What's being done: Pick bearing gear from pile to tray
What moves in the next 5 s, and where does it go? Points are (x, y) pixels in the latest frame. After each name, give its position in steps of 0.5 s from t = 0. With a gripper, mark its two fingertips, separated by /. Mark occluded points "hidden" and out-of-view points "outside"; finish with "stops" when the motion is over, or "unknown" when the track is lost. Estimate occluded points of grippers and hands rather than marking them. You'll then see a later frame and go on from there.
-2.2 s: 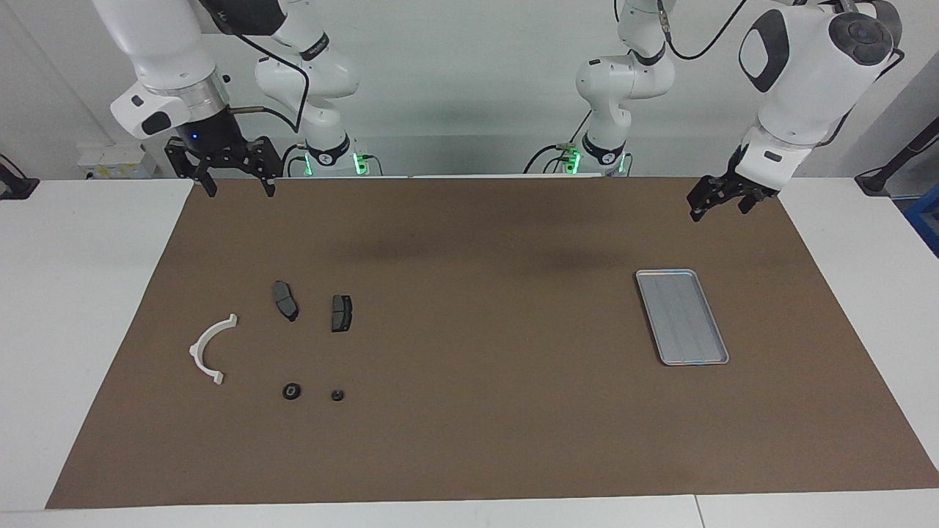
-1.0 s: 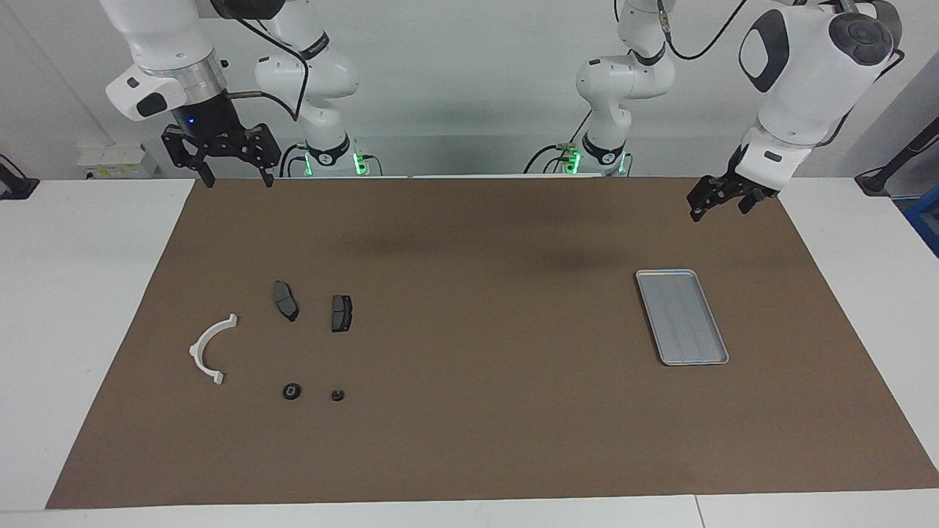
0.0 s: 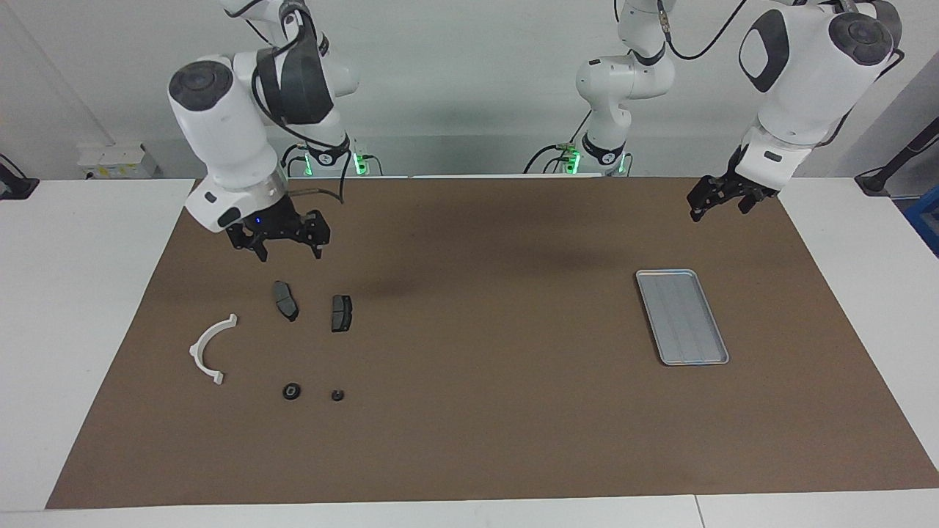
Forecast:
small black bearing gear: (337, 395) (337, 395) (337, 395) (337, 395) (337, 395) (336, 395) (333, 395) (331, 396) (330, 396) (342, 365) (357, 323)
robot's right gripper: (266, 258)/(316, 256) (303, 329)/(348, 331) (312, 367)/(353, 374) (311, 380)/(353, 387) (314, 383)/(351, 391) (325, 388)/(342, 392) (328, 391)/(336, 393) (325, 391)/(334, 394) (326, 391)/(334, 393) (318, 377)/(327, 379) (345, 318)/(355, 321)

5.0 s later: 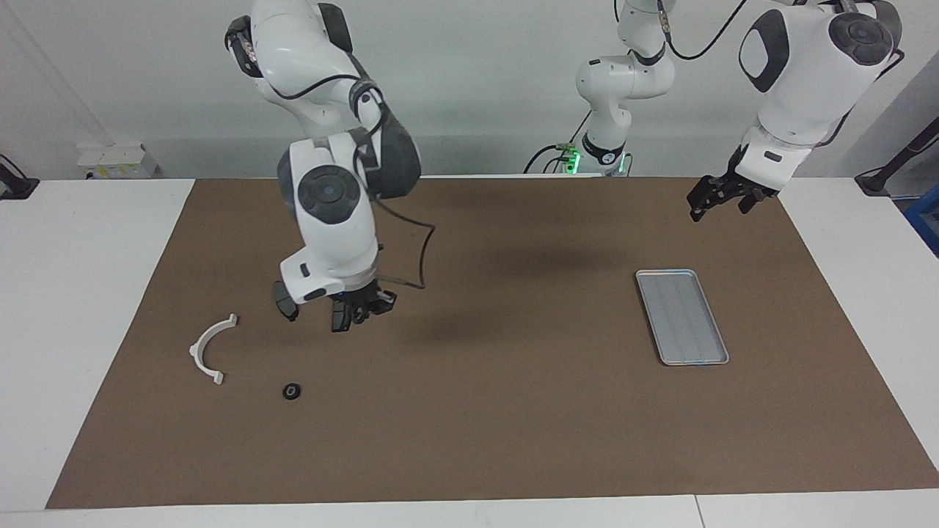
small black bearing gear: (358, 320) (478, 274) (510, 290) (516, 310) stops
robot's left gripper: (698, 217)/(742, 209) (698, 217)/(742, 209) (698, 217)/(742, 209) (698, 217)/(742, 209) (698, 217)/(742, 209) (698, 217)/(742, 209) (698, 217)/(742, 209) (693, 215)/(739, 208) (664, 223)/(708, 215) (555, 273)/(591, 259) (493, 320)/(528, 305)
robot's right gripper: (355, 312)/(364, 315) (474, 268)/(482, 273) (517, 284)/(525, 288) (515, 308)/(522, 313) (514, 311)/(522, 315) (488, 288)/(519, 310) (329, 328)/(376, 341) (256, 370)/(300, 382) (257, 386)/(300, 399) (269, 392)/(309, 405) (275, 389)/(312, 401)

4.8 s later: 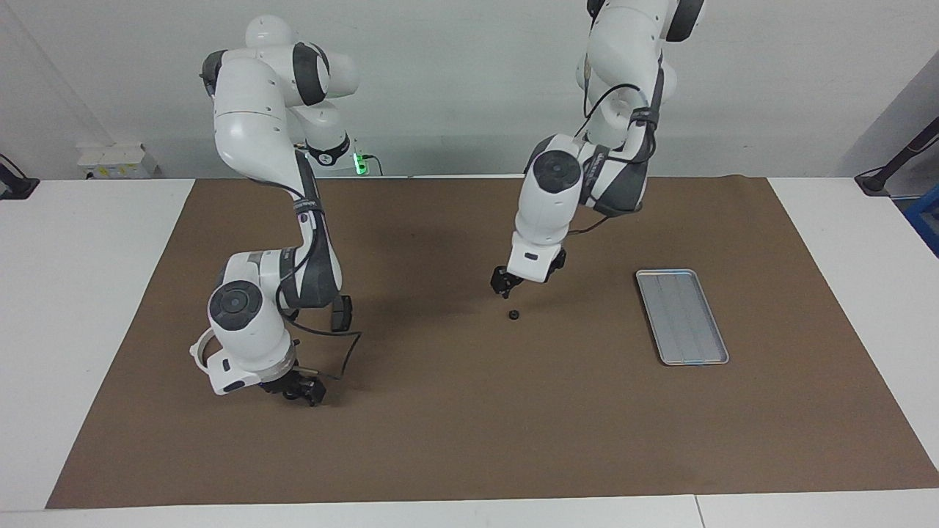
small black bearing gear: (514, 314) (514, 314) (514, 314) (515, 313) (556, 297) (639, 279) (676, 286) (673, 293) stops
large black bearing gear: (292, 392) (292, 392) (292, 392) (291, 391) (289, 381) (323, 343) (407, 308) (478, 311) (517, 316) (515, 323) (512, 324)
robot's left gripper: (505, 298)/(541, 282) (498, 327)/(532, 312) (496, 324)/(526, 311) (509, 319)/(518, 315) (550, 305)/(559, 301) (660, 274)/(670, 272) (666, 289)/(675, 288) (670, 296)/(679, 295) (664, 299)/(683, 297) (670, 282)/(708, 278) (659, 277)/(697, 272)
robot's right gripper: (271, 390)/(311, 402) (275, 389)/(310, 400) (278, 390)/(301, 398) (281, 389)/(296, 395) (280, 382)/(295, 387) (292, 338)/(308, 343) (433, 285)/(448, 294) (505, 295)/(518, 303) (508, 319)/(521, 326) (507, 323)/(519, 330) (495, 321)/(519, 335)

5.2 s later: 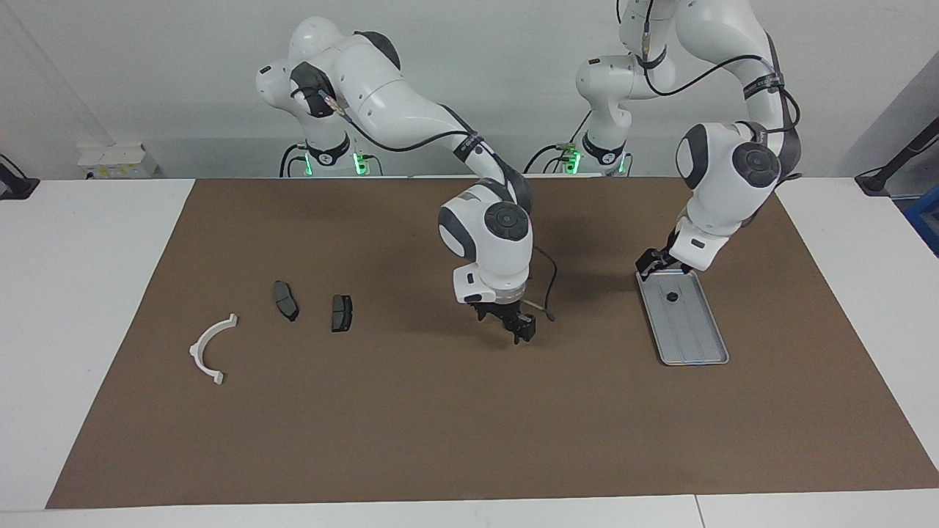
large black bearing gear: (511, 324) (511, 324) (511, 324) (511, 324) (511, 324) (522, 323) (586, 311) (665, 305) (680, 321) (684, 327) (684, 329)
robot's left gripper: (646, 279)/(683, 271) (576, 284)/(612, 272) (503, 314)/(537, 299) (501, 325)/(527, 311) (500, 328)/(519, 317) (507, 326)/(519, 319) (575, 308)/(588, 300) (662, 308)/(676, 304) (674, 322)/(687, 319) (676, 328)/(689, 324) (677, 329)/(696, 324)
robot's right gripper: (484, 321)/(516, 341) (440, 324)/(477, 343) (371, 343)/(414, 354) (284, 336)/(333, 336) (233, 264)/(286, 263) (206, 212)/(262, 211) (214, 211)/(269, 209) (215, 208)/(269, 206) stops

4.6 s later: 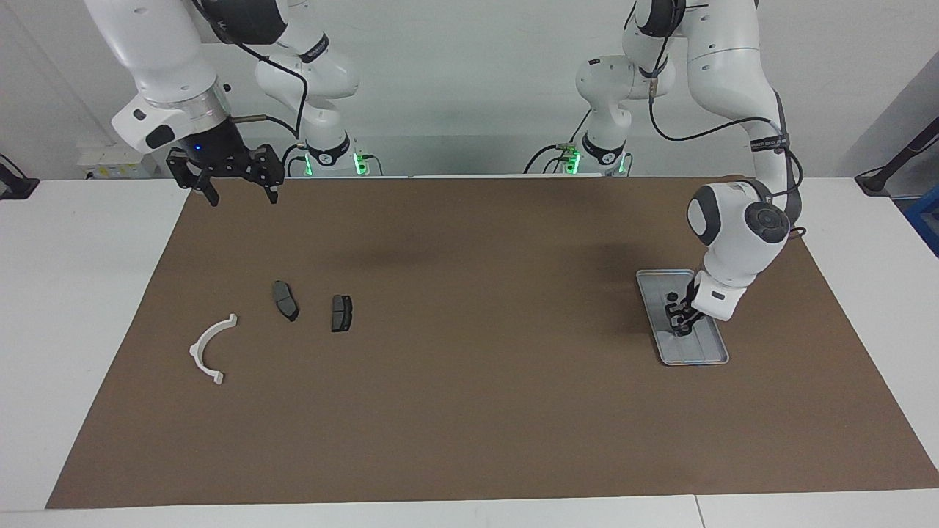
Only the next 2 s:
robot's left gripper: (675, 329)/(688, 325) (677, 327)/(702, 320) (709, 250)/(748, 240) (729, 196)/(771, 185) (721, 188)/(768, 182)

